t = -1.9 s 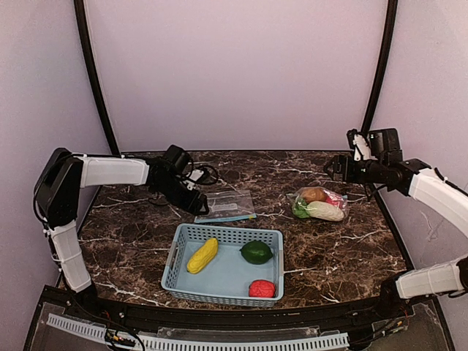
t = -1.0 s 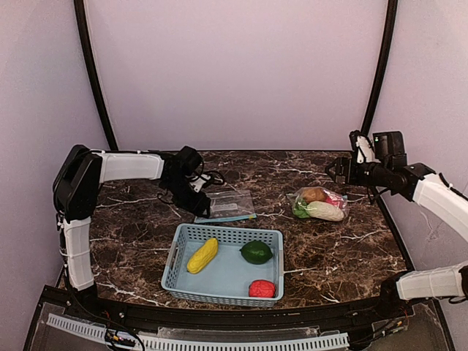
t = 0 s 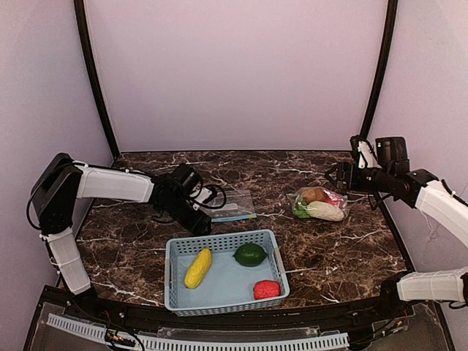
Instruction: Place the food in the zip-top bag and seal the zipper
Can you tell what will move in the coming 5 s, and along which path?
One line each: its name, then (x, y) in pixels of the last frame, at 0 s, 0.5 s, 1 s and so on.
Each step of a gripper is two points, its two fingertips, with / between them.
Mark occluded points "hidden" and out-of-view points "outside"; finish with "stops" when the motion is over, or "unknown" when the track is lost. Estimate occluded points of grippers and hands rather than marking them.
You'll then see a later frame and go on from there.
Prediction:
light blue plastic basket: (225, 272) (225, 272) (225, 272) (225, 272) (225, 272) (225, 272) (225, 272) (225, 272) (225, 272) (227, 272) (243, 266)
yellow corn cob: (198, 268) (198, 268) (197, 268) (197, 268) (197, 268) (197, 268) (197, 268) (197, 268) (197, 268) (202, 272) (236, 289)
dark green avocado: (250, 254) (250, 254) (250, 254) (250, 254) (250, 254) (250, 254) (250, 254) (250, 254) (250, 254) (251, 254) (259, 250)
red wrinkled pepper: (267, 290) (267, 290) (267, 290) (267, 290) (267, 290) (267, 290) (267, 290) (267, 290) (267, 290) (269, 289) (288, 276)
robot's left gripper: (195, 220)/(209, 231) (191, 199)/(202, 212) (182, 213)/(188, 229) (192, 210)/(195, 229) (200, 215)/(202, 229) (204, 219)/(205, 225) (199, 219)/(199, 220) (192, 190)/(192, 190) (184, 180)/(198, 188) (184, 183)/(199, 189) (186, 187)/(201, 194)
robot's right gripper: (326, 174)/(346, 177) (325, 176)/(344, 179) (330, 172)/(350, 175) (330, 174)/(350, 177) (332, 174)/(352, 178) (334, 174)/(354, 177) (336, 173)/(356, 176) (335, 174)/(354, 177) (293, 205)/(312, 203) (268, 248)/(282, 243) (282, 233)/(285, 232)

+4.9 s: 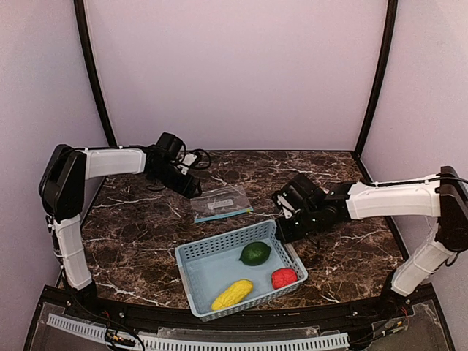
light blue plastic basket: (239, 269) (264, 248) (269, 246) (271, 246) (273, 245) (267, 252) (246, 262) (233, 265) stops
yellow corn cob: (233, 294) (252, 263) (253, 264) (251, 265) (251, 266) (246, 274) (226, 285) (214, 289) stops
dark green avocado: (255, 254) (277, 233) (283, 233) (283, 234) (284, 232) (279, 239) (255, 250) (239, 253) stops
red wrinkled pepper: (284, 279) (304, 260) (309, 258) (311, 259) (312, 258) (307, 264) (280, 271) (263, 268) (267, 261) stops
robot's left gripper: (185, 187)/(201, 194) (184, 192)/(198, 198) (188, 193)/(201, 197) (188, 202)/(203, 203) (194, 206)/(199, 206) (198, 208)/(202, 209) (177, 165)/(191, 168) (133, 157)/(153, 159) (123, 160)/(143, 161) stops
robot's right gripper: (278, 235)/(280, 234) (304, 217)/(307, 217) (308, 216)/(311, 216) (310, 216)/(312, 216) (310, 217)/(313, 216) (311, 220)/(313, 220) (271, 229)/(280, 227) (251, 182)/(277, 177) (237, 205)/(260, 198) (235, 212)/(258, 206) (239, 208)/(255, 204)

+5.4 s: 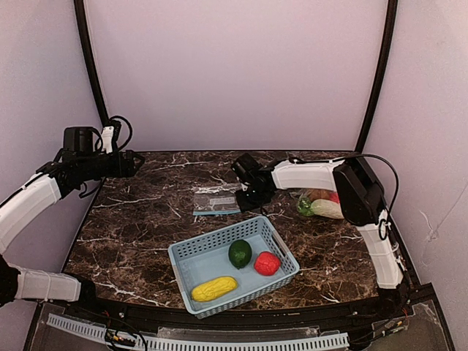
clear zip-top bag with blue zipper: (222, 202) (223, 186) (221, 181) (216, 198) (215, 213) (212, 211) (211, 204) (212, 201) (211, 203) (215, 204) (232, 212)
robot's left gripper: (124, 159)/(144, 159) (131, 159)/(147, 160) (169, 163)/(178, 173) (189, 141)/(193, 151) (218, 176)/(213, 180) (223, 183)/(223, 183) (217, 172)/(217, 172) (217, 169)/(217, 169) (216, 170)/(216, 171) (215, 168)/(214, 175) (218, 157)/(220, 179)
robot's right gripper: (247, 206)/(248, 206) (243, 189)/(244, 189) (236, 170)/(237, 170) (245, 180)/(245, 179) (247, 190)/(247, 189) (250, 201)/(257, 185) (255, 185)/(256, 177) (247, 186)/(247, 180) (246, 177)/(245, 175) (246, 178)/(246, 178) (249, 187)/(249, 187)

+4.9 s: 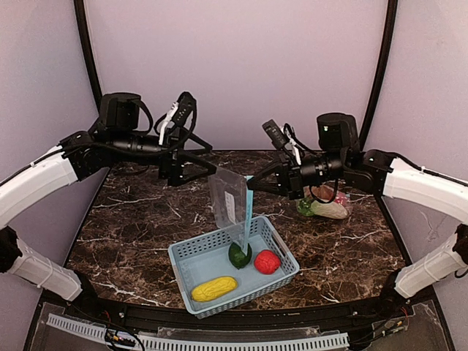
clear zip-top bag with blue zipper: (231, 208) (235, 223) (226, 226) (226, 228) (223, 221) (221, 214) (220, 204) (217, 197) (212, 193) (205, 188) (203, 190)
robot's left gripper: (212, 149)/(215, 170) (238, 182)/(237, 195) (242, 196)/(241, 198) (239, 196)/(239, 197) (235, 190)/(235, 191) (230, 182)/(230, 183) (222, 171)/(222, 171) (213, 162)/(213, 162) (205, 155)/(205, 155) (198, 149)/(198, 149) (197, 147)/(197, 147)
robot's right gripper: (248, 185)/(248, 184) (247, 196)/(247, 195) (244, 198)/(244, 198) (243, 201)/(243, 200) (240, 198)/(240, 197) (236, 193)/(236, 191) (236, 194)/(237, 192) (237, 201)/(238, 199) (238, 206)/(239, 204) (240, 215)/(241, 214) (244, 220)/(251, 211)

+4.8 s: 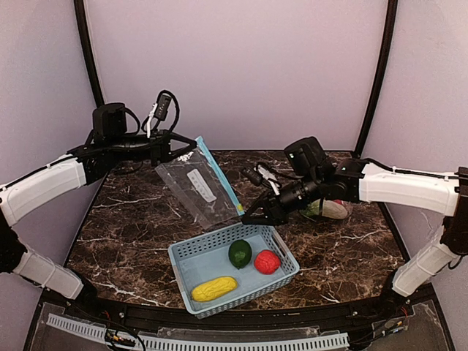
clear zip-top bag with blue zipper: (200, 184) (207, 197) (212, 209) (212, 211) (212, 211) (217, 205) (234, 189) (241, 184) (239, 187) (237, 191) (236, 193)
robot's left gripper: (195, 144)/(196, 145) (208, 166)/(208, 166) (214, 177)/(214, 177) (214, 178)/(214, 178) (214, 177)/(214, 178) (215, 176)/(215, 177) (192, 142)/(201, 159) (203, 173)/(216, 173) (212, 178)/(224, 174) (216, 182)/(230, 178) (215, 185)/(228, 182)
robot's right gripper: (243, 222)/(244, 219) (248, 194)/(258, 183) (240, 202)/(247, 192) (237, 205)/(244, 195) (235, 208)/(238, 203) (234, 207)/(234, 206) (257, 183)/(257, 183) (246, 188)/(247, 187) (237, 196)/(237, 196) stops

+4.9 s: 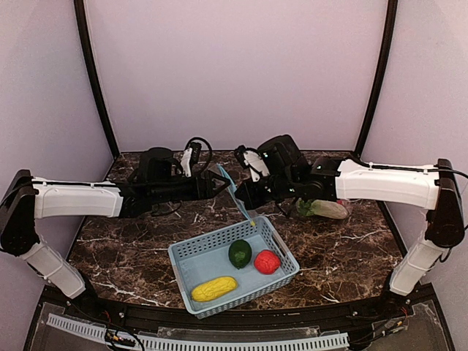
clear zip-top bag with blue zipper: (235, 194) (236, 192) (237, 190) (236, 191) (235, 193) (234, 195) (232, 197) (230, 198) (228, 198) (225, 196) (222, 193)
robot's left gripper: (215, 185)/(229, 182) (220, 189)/(229, 188) (228, 191)/(231, 191) (216, 189)/(217, 189) (211, 177)/(228, 183) (205, 159)/(226, 174) (204, 167)/(219, 182) (204, 171)/(215, 184) (208, 176)/(214, 185) (209, 181)/(210, 183) (212, 185)/(212, 185)
robot's right gripper: (236, 195)/(237, 195) (237, 194)/(237, 194) (240, 189)/(240, 189) (251, 177)/(252, 177) (238, 191)/(238, 191) (234, 192)/(234, 192) (231, 195)/(231, 195) (229, 198)/(229, 198) (228, 200)/(229, 199) (235, 191)/(235, 190) (231, 193)/(236, 190)

